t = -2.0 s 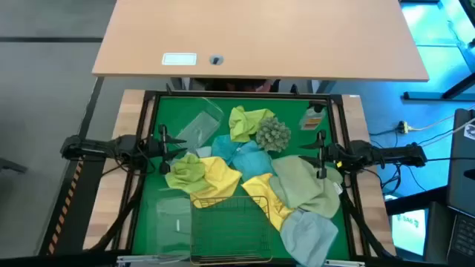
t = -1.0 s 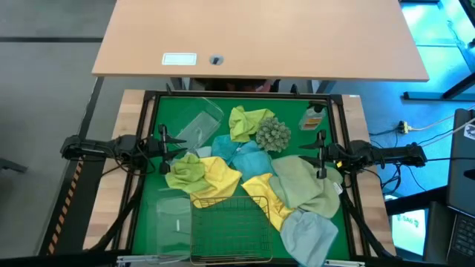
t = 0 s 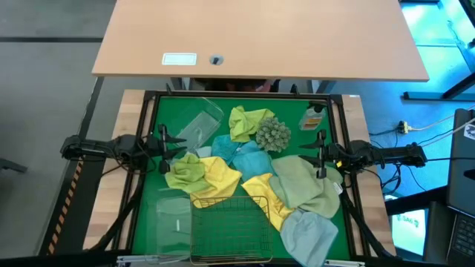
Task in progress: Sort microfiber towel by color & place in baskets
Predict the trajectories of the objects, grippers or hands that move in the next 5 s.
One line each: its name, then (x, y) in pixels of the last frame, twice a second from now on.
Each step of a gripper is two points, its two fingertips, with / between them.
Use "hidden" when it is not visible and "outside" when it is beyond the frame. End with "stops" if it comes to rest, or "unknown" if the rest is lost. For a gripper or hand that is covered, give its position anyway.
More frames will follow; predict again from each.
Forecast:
lime green towel: (187, 174) (187, 174) (187, 174) (187, 174) (187, 174) (187, 174) (187, 174) (189, 174) (194, 174) (203, 145) (204, 122)
robot's left gripper: (186, 141)/(187, 147) (185, 139)/(185, 146) (187, 153)/(185, 159) (189, 175)/(187, 180) (187, 185)/(185, 190) (183, 185)/(182, 190) (186, 184)/(186, 189) (189, 187)/(188, 191) (196, 185)/(196, 185) (200, 139)/(200, 139) (189, 103)/(189, 103)

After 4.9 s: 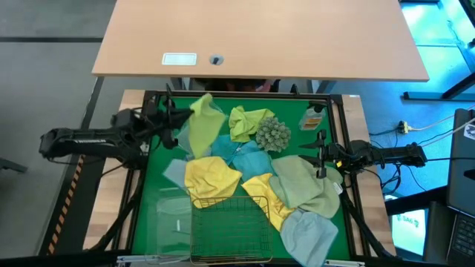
lime green towel: (205, 124) (202, 119) (202, 119) (197, 127) stops
robot's left gripper: (193, 110)/(193, 110) (180, 88)/(180, 88) (200, 100)/(200, 100) (194, 120)/(194, 120) (191, 125)/(192, 126) (196, 125)/(199, 130) (200, 120)/(202, 125) stops
robot's right gripper: (299, 156)/(299, 147) (299, 156)/(299, 147) (299, 156)/(299, 147) (299, 156)/(299, 147) (302, 153)/(301, 145) (320, 149)/(318, 140) (301, 159)/(299, 151) (305, 182)/(307, 176) (308, 183)/(311, 177) (307, 182)/(309, 179) (311, 181)/(311, 180)

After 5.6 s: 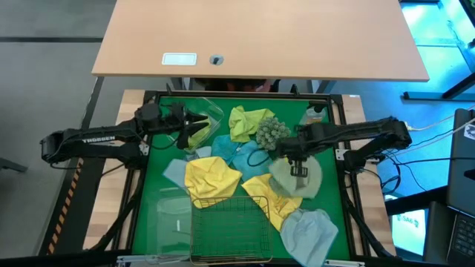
pale sage green towel: (296, 175) (274, 162) (253, 149) (248, 145) (252, 142) (253, 142) (252, 140) (251, 138) (235, 120) (215, 109) (201, 107)
robot's left gripper: (208, 119)/(209, 124) (217, 121)/(217, 128) (229, 129)/(228, 136) (246, 131)/(246, 138) (252, 132)/(252, 138) (253, 135)/(253, 135) (253, 135)/(253, 135) (247, 126)/(247, 127) (226, 103)/(226, 103) (200, 84)/(200, 84) (190, 88)/(190, 88)
robot's right gripper: (292, 153)/(292, 153) (272, 139)/(272, 139) (254, 133)/(254, 133) (245, 132)/(245, 132) (242, 133)/(242, 133) (249, 132)/(249, 131) (261, 132)/(261, 131) (260, 134)/(261, 127) (280, 133)/(281, 124) (280, 146)/(281, 138) (281, 156)/(281, 149)

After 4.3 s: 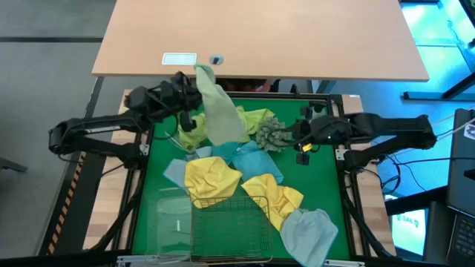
pale sage green towel: (221, 110) (207, 108) (193, 106) (185, 105) (194, 122) (194, 125) stops
robot's left gripper: (210, 89)/(210, 89) (192, 83)/(192, 83) (180, 80)/(180, 80) (167, 75)/(167, 75) (190, 111)/(190, 111) (193, 122)/(193, 122) (194, 127)/(194, 127) (193, 126)/(193, 127) (190, 124)/(194, 129) (185, 116)/(189, 123) (197, 113)/(201, 120)
robot's right gripper: (280, 140)/(281, 132) (281, 156)/(282, 149) (281, 156)/(281, 149) (281, 156)/(281, 149) (281, 156)/(281, 149) (281, 156)/(282, 149) (281, 156)/(282, 149) (281, 156)/(282, 149) (282, 166)/(282, 158) (283, 168)/(282, 161) (285, 176)/(284, 169)

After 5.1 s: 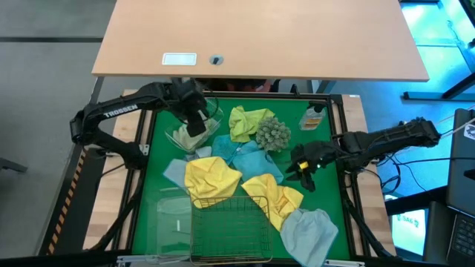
pale blue towel: (309, 236) (309, 236) (309, 236) (308, 236) (306, 234) (302, 232) (293, 226) (284, 220) (259, 205) (235, 205) (234, 210)
robot's left gripper: (201, 117)/(204, 124) (212, 130)/(214, 138) (214, 140)/(215, 148) (214, 140)/(215, 148) (214, 140)/(215, 148) (214, 140)/(215, 149) (211, 143)/(213, 151) (206, 146)/(207, 154) stops
robot's right gripper: (287, 181)/(286, 175) (298, 209)/(296, 202) (303, 222)/(301, 215) (304, 224)/(303, 218) (305, 222)/(305, 222) (302, 216)/(302, 216) (295, 207)/(295, 207) (294, 212)/(294, 212) (265, 199)/(265, 198) (236, 201)/(236, 200) (234, 207)/(234, 207)

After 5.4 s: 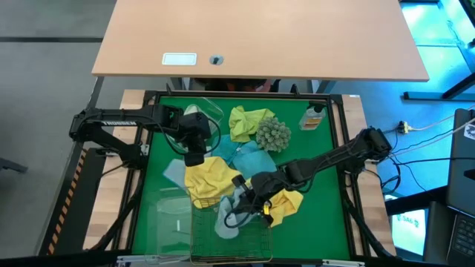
pale blue towel: (234, 213) (233, 218) (231, 223) stops
yellow towel: (212, 181) (212, 181) (212, 181) (212, 181) (212, 181) (212, 181) (212, 182) (212, 182) (216, 177) (222, 171) (225, 167)
robot's left gripper: (203, 147)/(205, 154) (200, 157)/(201, 165) (206, 162)/(206, 170) (211, 154)/(212, 162) (219, 154)/(221, 162) (220, 150)/(222, 158) (216, 154)/(218, 162) (216, 157)/(217, 161) (220, 159)/(220, 159) (223, 150)/(223, 150) (203, 149)/(203, 149)
robot's right gripper: (233, 214)/(233, 214) (233, 219)/(232, 219) (230, 220)/(230, 219) (234, 224)/(228, 215) (256, 213)/(250, 203) (286, 200)/(282, 190) (287, 195)/(285, 185) stops

